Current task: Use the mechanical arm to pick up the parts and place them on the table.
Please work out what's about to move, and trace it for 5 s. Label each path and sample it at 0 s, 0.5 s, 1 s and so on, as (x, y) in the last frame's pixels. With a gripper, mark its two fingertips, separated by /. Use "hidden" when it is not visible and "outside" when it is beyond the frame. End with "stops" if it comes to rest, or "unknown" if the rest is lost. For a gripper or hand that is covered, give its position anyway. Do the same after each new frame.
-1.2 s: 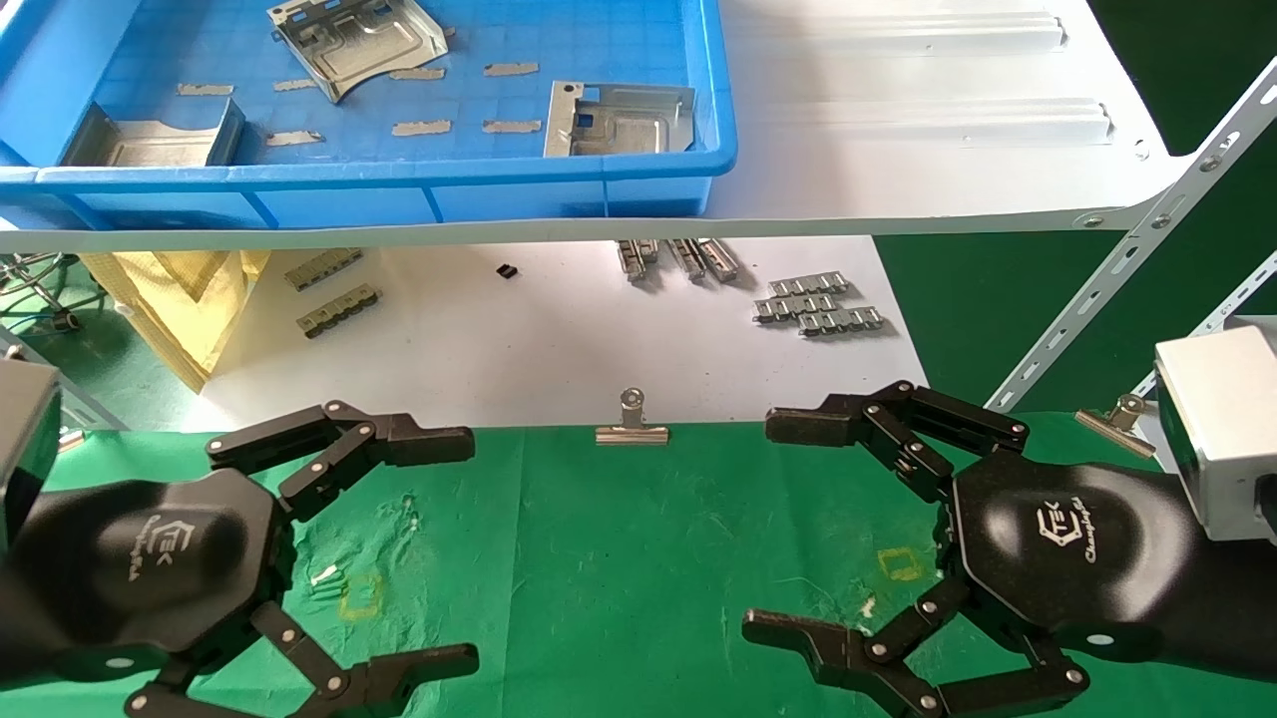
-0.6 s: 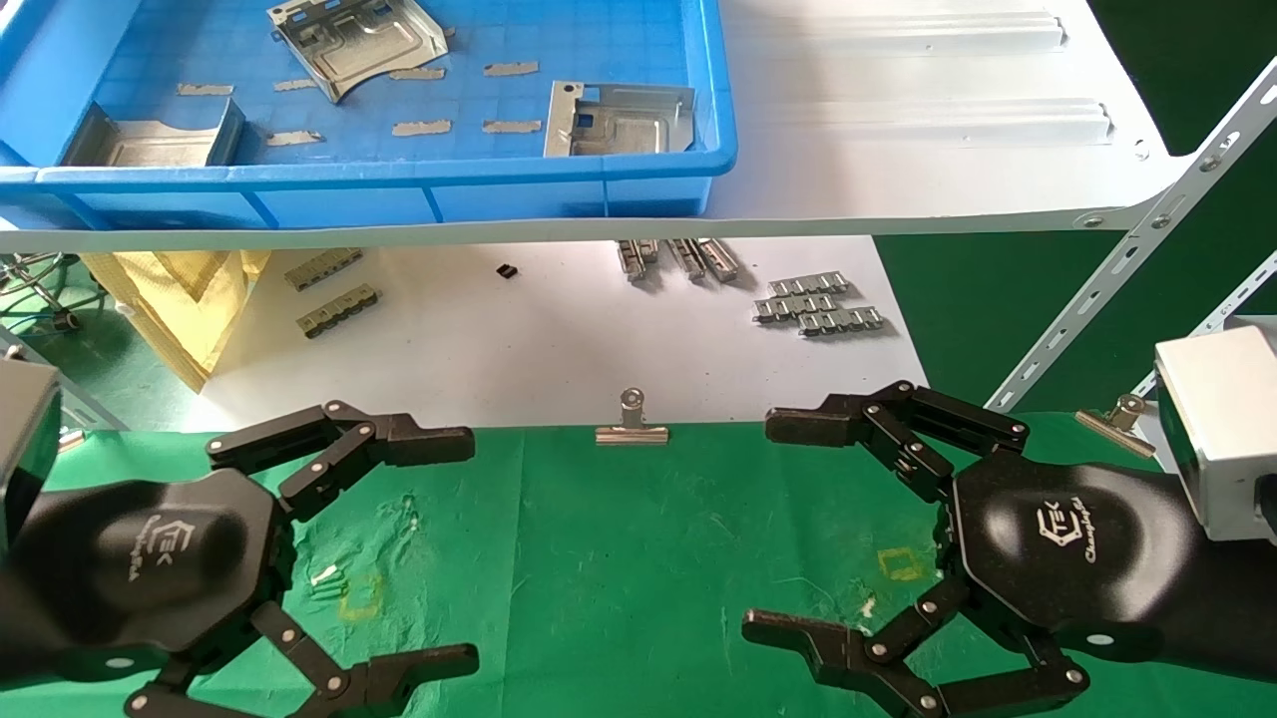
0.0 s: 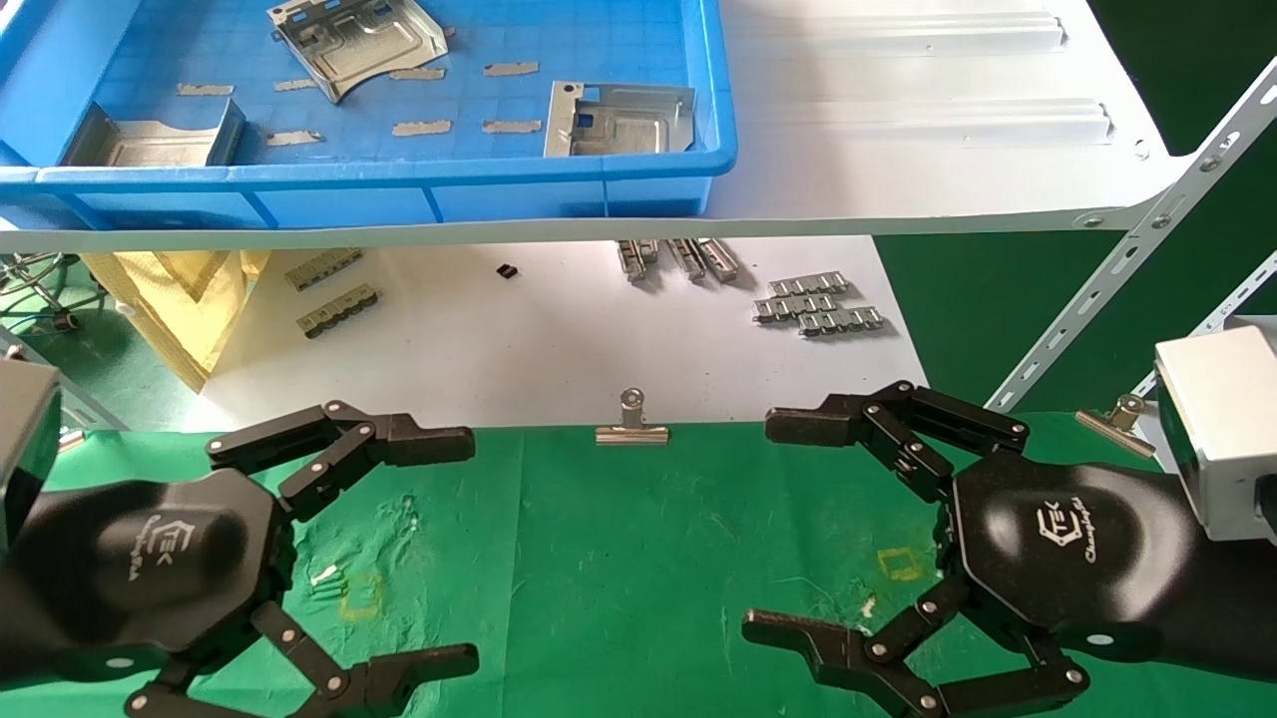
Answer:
stamped silver metal bracket: (359, 36) (359, 36) (359, 36) (359, 36) (359, 36) (359, 36) (359, 36) (359, 36) (359, 36) (405, 46) (462, 58)
robot's left gripper: (472, 631)/(467, 454) (472, 631)/(467, 454) (472, 631)/(467, 454) (473, 625)/(468, 448) (486, 293)/(450, 175) outside outside outside outside outside outside
robot's right gripper: (758, 629)/(765, 427) (752, 620)/(760, 432) (734, 584)/(741, 454) (722, 538)/(726, 490) (722, 519)/(722, 508) stops

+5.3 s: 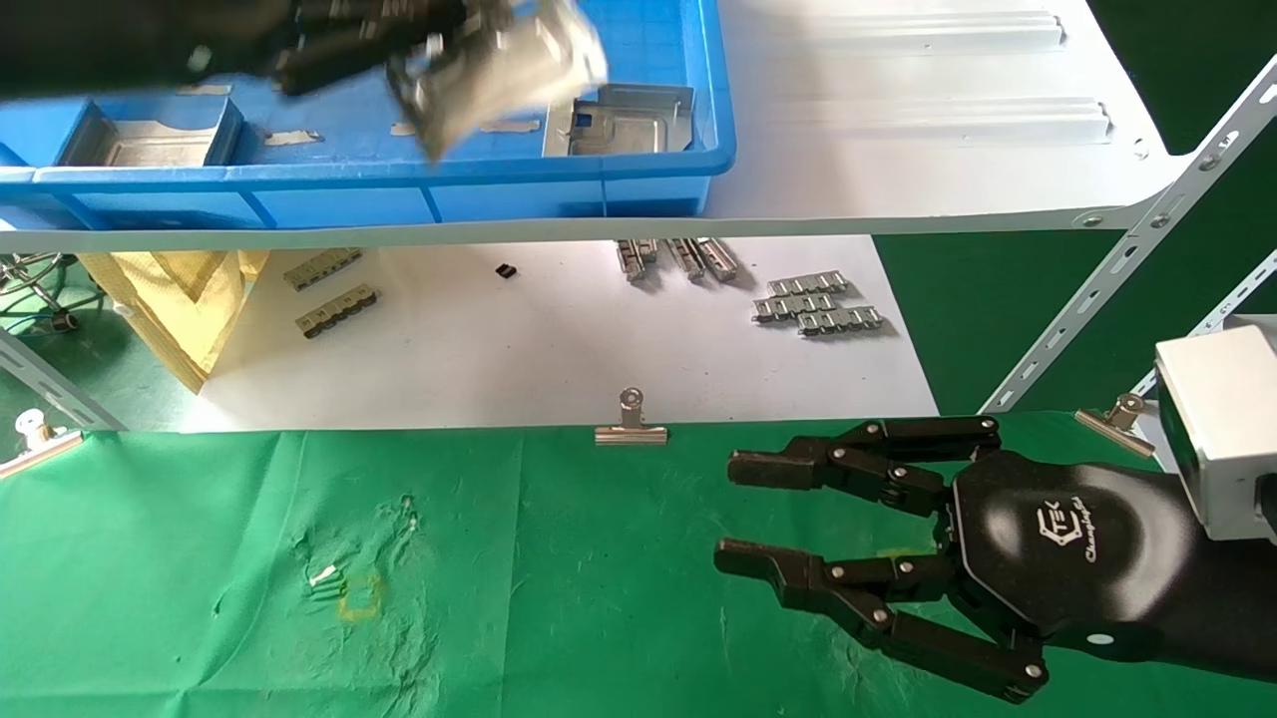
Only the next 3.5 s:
stamped silver metal bracket: (497, 66) (415, 255) (359, 544) (358, 580) (369, 602) stops
robot's left gripper: outside (394, 174)/(389, 154) (370, 465)/(371, 448) (360, 541)/(362, 526) (377, 524)/(379, 497) (393, 507)/(386, 445) (396, 522)/(385, 426) (431, 533)/(418, 421)
robot's right gripper: (723, 540)/(726, 488) (735, 587)/(742, 453) (753, 622)/(761, 430) stops

